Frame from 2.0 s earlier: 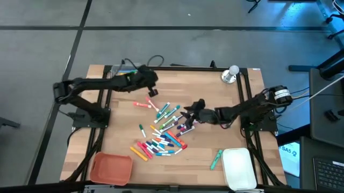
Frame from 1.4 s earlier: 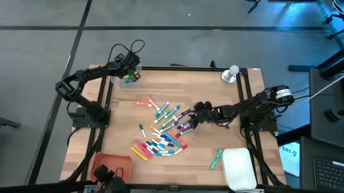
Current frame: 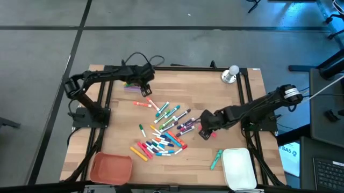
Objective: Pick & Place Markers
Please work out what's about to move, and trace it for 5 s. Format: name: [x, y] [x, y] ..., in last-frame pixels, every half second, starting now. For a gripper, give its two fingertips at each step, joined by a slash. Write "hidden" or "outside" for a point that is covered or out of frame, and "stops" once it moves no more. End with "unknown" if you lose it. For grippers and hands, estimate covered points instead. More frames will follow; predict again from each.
pink highlighter: [208, 131] hidden hidden hidden [175, 122] [172, 108] stops
robot's left gripper: [145, 81]/[147, 87] [140, 78]/[143, 84] [146, 87]/[149, 93] [146, 89]/[149, 94] [153, 87]/[155, 92] [165, 102]/[164, 109] [175, 107]/[173, 113] [175, 109]/[175, 112] [176, 108]/[175, 112] stops
robot's right gripper: [203, 130]/[206, 126] [204, 137]/[206, 132] [205, 134]/[206, 132] [195, 123]/[196, 121] [178, 118]/[180, 116] [171, 109]/[171, 106] stops

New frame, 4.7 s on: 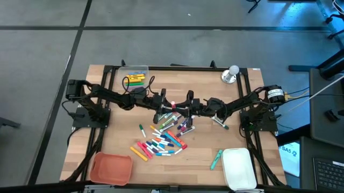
pink highlighter: [173, 107] [173, 105] [149, 78] hidden hidden [132, 75] stops
marker with dark green cap: [220, 124] [220, 124] [220, 124] [220, 124] [220, 124] [220, 124] [219, 124] [214, 124] [229, 151] [238, 167] hidden
robot's left gripper: [177, 109]/[176, 111] [178, 109]/[177, 111] [142, 76]/[143, 78] [128, 73]/[130, 77] [132, 75]/[134, 79] [144, 89]/[146, 94] [146, 97]/[148, 102] [147, 95]/[150, 100] stops
robot's right gripper: [172, 108]/[172, 106] [172, 109]/[172, 106] [177, 100]/[181, 94] [175, 105]/[178, 99] [185, 108]/[189, 104] [213, 121]/[217, 118] [219, 124]/[223, 121] [212, 124]/[214, 123] [225, 147]/[227, 146] [244, 171]/[246, 170] [236, 166]/[243, 164]

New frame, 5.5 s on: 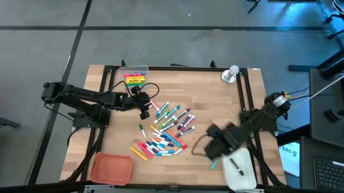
marker with dark green cap: [236, 167] [235, 167] [236, 167] [235, 167] [235, 167] [235, 167] hidden hidden [242, 162] stops
pink and white marker: [188, 124] [188, 124] [188, 124] hidden hidden hidden hidden hidden [226, 170] stops
robot's right gripper: [214, 141]/[220, 135] [190, 123]/[189, 117] [191, 123]/[190, 119] [193, 125]/[192, 122] [204, 126]/[206, 124] [234, 154]/[236, 153] [235, 168]/[240, 165] [218, 145]/[223, 140] [180, 123]/[180, 117] [184, 123]/[183, 118] [185, 125]/[185, 123]

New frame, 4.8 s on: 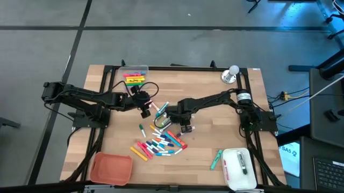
marker with navy cap: hidden [192, 125] hidden hidden hidden hidden hidden hidden [237, 163] stops
robot's right gripper: [185, 125]/[184, 121] [190, 125]/[190, 123] [208, 149]/[210, 147] [223, 166]/[226, 164] [241, 167]/[243, 166] [234, 164]/[241, 162] [219, 151]/[226, 147] [204, 130]/[209, 124] [171, 130]/[175, 123] [173, 117]/[177, 110] [175, 112]/[177, 105]

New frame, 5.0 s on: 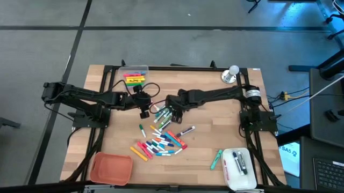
marker with purple cap: [182, 113] hidden [185, 117] hidden hidden hidden [230, 175] [230, 175] [230, 175] [230, 175] hidden
robot's left gripper: [151, 97]/[153, 103] [150, 97]/[151, 103] [150, 98]/[151, 103] [153, 101]/[154, 107] [163, 107]/[163, 113] [165, 108]/[166, 114] [164, 110]/[165, 115] stops
robot's right gripper: [175, 112]/[177, 105] [180, 118]/[180, 111] [182, 117]/[183, 115] [187, 122]/[189, 120] [216, 147]/[218, 146] [236, 165]/[240, 165] [226, 156]/[235, 153] [187, 135]/[189, 128] [191, 133]/[191, 126] [191, 132]/[191, 130] [197, 136]/[199, 134]

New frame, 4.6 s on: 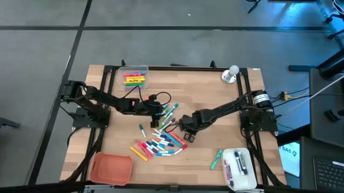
marker with teal cap: [163, 109] [162, 109] [162, 109] [162, 109] [162, 109] [162, 108] hidden hidden [155, 102] stops
robot's left gripper: [165, 110]/[166, 115] [165, 111]/[166, 117] [165, 111]/[166, 117] [166, 110]/[166, 116] [165, 109]/[166, 115] [165, 103]/[167, 108] [166, 106]/[167, 108] [167, 107]/[167, 108] [165, 106]/[165, 107] [160, 103]/[160, 103] [159, 104]/[159, 104]
robot's right gripper: [190, 132]/[191, 130] [202, 140]/[204, 138] [234, 167]/[237, 166] [241, 175]/[248, 174] [224, 165]/[235, 161] [217, 157]/[225, 153] [212, 153]/[221, 149] [198, 131]/[206, 126] [190, 125]/[197, 119] [183, 124]/[189, 117] [178, 123]/[183, 116]

